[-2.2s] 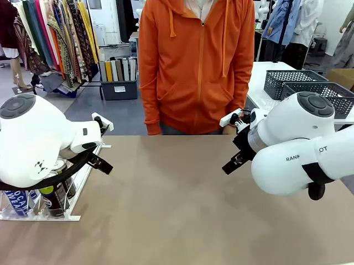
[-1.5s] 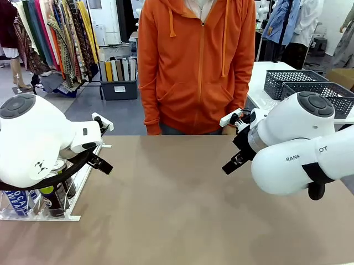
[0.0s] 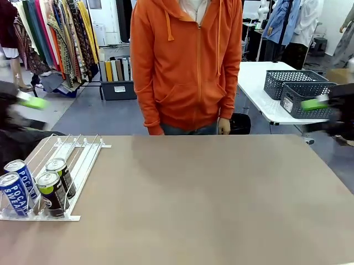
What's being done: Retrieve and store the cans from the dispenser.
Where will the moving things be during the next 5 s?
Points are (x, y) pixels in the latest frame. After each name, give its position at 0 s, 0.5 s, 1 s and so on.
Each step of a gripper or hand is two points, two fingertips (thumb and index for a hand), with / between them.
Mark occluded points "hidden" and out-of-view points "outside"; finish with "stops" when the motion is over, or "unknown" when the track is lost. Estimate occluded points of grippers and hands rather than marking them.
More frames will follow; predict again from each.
dark grey plastic basket: (318, 100) (318, 100) (317, 101) (308, 111) (286, 136) (265, 162) (267, 165) (268, 168) stops
hand on the left: outside (249, 112)/(248, 121) (284, 104)/(286, 111) (296, 102)/(300, 109) (263, 113)/(263, 124) (229, 123)/(226, 139) outside outside outside outside outside
hand on the right: (220, 132)/(224, 136) (248, 105)/(254, 110) (269, 89)/(276, 92) (279, 89)/(287, 91) (274, 109)/(283, 112) (269, 128)/(279, 132) (247, 131)/(254, 136) (224, 134)/(229, 140) (217, 135)/(221, 141) stops
robot's left gripper: (51, 111)/(54, 130) outside outside outside (36, 149)/(11, 158) (40, 166)/(10, 168) (50, 170)/(20, 171) (63, 181)/(32, 180) (66, 188)/(36, 188) (64, 187)/(35, 187) (61, 186)/(40, 186)
robot's right gripper: (306, 131)/(305, 109) outside outside outside stops

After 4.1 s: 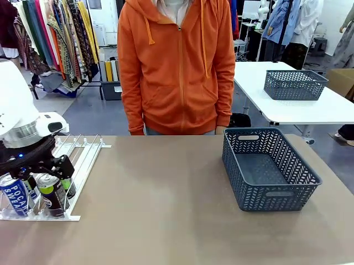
black and green Pepsi can: (53, 194) (52, 194) (51, 194) (36, 179) (16, 156) (13, 151) (67, 156) (146, 168) (173, 181) (172, 185) (171, 185)
black and green Pepsi can: (61, 179) (61, 179) (61, 179) (58, 185) (54, 192) stops
robot's left gripper: (66, 188)/(36, 188) (63, 187)/(37, 187) (61, 186)/(40, 186) (54, 173)/(32, 174) (6, 132)/outside (9, 136)/outside (53, 142)/(27, 145) (171, 157)/(150, 155) (182, 176)/(165, 172) (182, 182)/(164, 177) (184, 174)/(159, 168)

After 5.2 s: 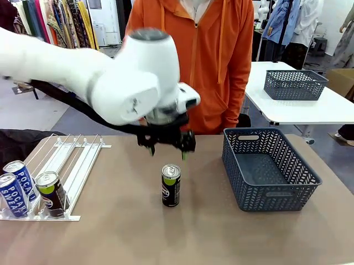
black and green Pepsi can: (171, 185) (171, 185) (201, 157) (234, 155) (267, 152) stops
hand on the left: outside (179, 156)/(157, 170) (208, 141)/(204, 154) (244, 140)/(241, 151) (280, 139)/(278, 149) outside outside outside outside outside outside
hand on the right: outside (219, 134)/(223, 140) (223, 129)/(227, 133) outside outside outside outside (216, 134)/(221, 140) (219, 134)/(223, 141) (218, 134)/(222, 140) (222, 134)/(226, 141)
robot's left gripper: (183, 157)/(154, 153) (90, 116)/(62, 129) outside outside outside outside (22, 150)/outside (43, 162)/(5, 170) (65, 165)/(33, 170) (71, 184)/(40, 187) (70, 187)/(39, 191)

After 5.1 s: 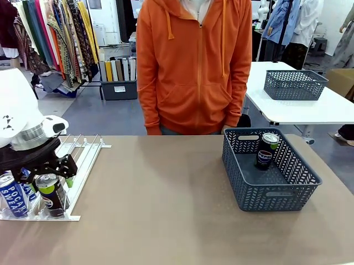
black and green Pepsi can: (53, 194) (53, 195) (45, 188) (30, 174) (19, 161) (38, 164) (129, 172) (152, 188) (160, 193) (161, 191) (178, 173)
robot's left gripper: (70, 186)/(39, 191) (65, 190)/(44, 192) (64, 189)/(43, 192) (40, 169)/(15, 173) (27, 150)/outside (36, 151)/(8, 158) (139, 166)/(118, 165) (166, 186)/(148, 181) (172, 193)/(154, 188) (177, 184)/(150, 177) (139, 140)/(107, 145)

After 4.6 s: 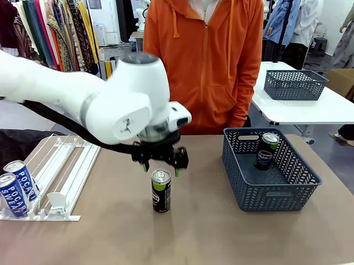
black and green Pepsi can: (161, 190) (182, 169) (203, 147) (224, 125) (242, 144) (243, 150) (243, 150) (243, 150) (244, 149) (245, 147) (246, 146)
hand on the left: outside outside outside (223, 108)/(230, 122) (247, 129)/(251, 139) (221, 119)/(221, 128) (165, 132)/(161, 139) outside outside outside (232, 130)/(234, 147)
hand on the right: outside outside outside outside outside (222, 134)/(226, 140) (215, 134)/(220, 140) (214, 134)/(219, 140) (230, 133)/(236, 138) (250, 131)/(257, 134) (269, 129)/(278, 131)
robot's left gripper: (177, 175)/(149, 169) (112, 134)/(81, 143) outside outside outside outside outside outside outside outside (20, 182)/outside

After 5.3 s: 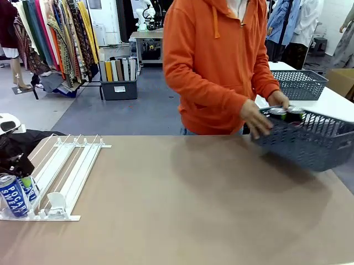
dark grey plastic basket: (307, 137) (321, 105) (316, 100) stops
black and green Pepsi can: (292, 123) (303, 99) (300, 94) stops
black and green Pepsi can: (275, 125) (302, 104) (304, 99) stops
blue Pocari Sweat can: (14, 195) (14, 195) (13, 195) (12, 194) (11, 191) hidden hidden (92, 163) (152, 171) (186, 185) (185, 183)
blue Pocari Sweat can: (22, 181) (22, 181) (22, 181) (22, 181) (18, 187) (14, 195) stops
hand on the left: (267, 116)/(273, 127) (309, 102)/(314, 107) (315, 99)/(320, 103) (277, 107)/(281, 116) (227, 127)/(224, 134) outside outside outside (235, 119)/(233, 126) (279, 82)/(277, 88) (285, 82)/(282, 91)
hand on the right: (285, 108)/(289, 110) (285, 87)/(289, 88) (284, 84)/(288, 86) (269, 102)/(272, 105) (230, 131)/(232, 137) (210, 136)/(215, 142) (214, 134)/(219, 140) (223, 126)/(224, 132) (244, 98)/(249, 100) (265, 66)/(268, 61) outside
robot's left gripper: (27, 186)/outside (27, 189)/outside (24, 192)/(0, 194) (21, 192)/(2, 194) (7, 181)/outside outside outside (17, 160)/outside (164, 168)/(146, 162) (195, 188)/(181, 178) (194, 186)/(181, 177)

